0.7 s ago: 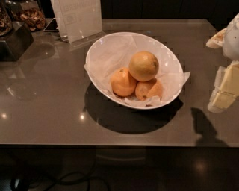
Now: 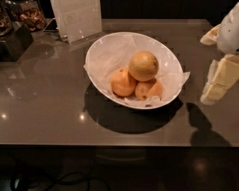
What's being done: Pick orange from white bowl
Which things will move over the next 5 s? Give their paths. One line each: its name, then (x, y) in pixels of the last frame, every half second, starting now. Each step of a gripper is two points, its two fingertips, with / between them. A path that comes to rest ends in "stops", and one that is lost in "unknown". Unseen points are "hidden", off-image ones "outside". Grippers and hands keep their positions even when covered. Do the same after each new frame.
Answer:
robot gripper: (206, 101)/(202, 41) (196, 97)/(191, 41) (185, 92)/(181, 41) (172, 87)/(167, 41) (156, 84)/(151, 42) (145, 82)/(140, 46) (140, 84)/(135, 50) (138, 82)/(135, 51) (136, 80)/(134, 53) (135, 78)/(134, 53) (135, 77)/(134, 52)

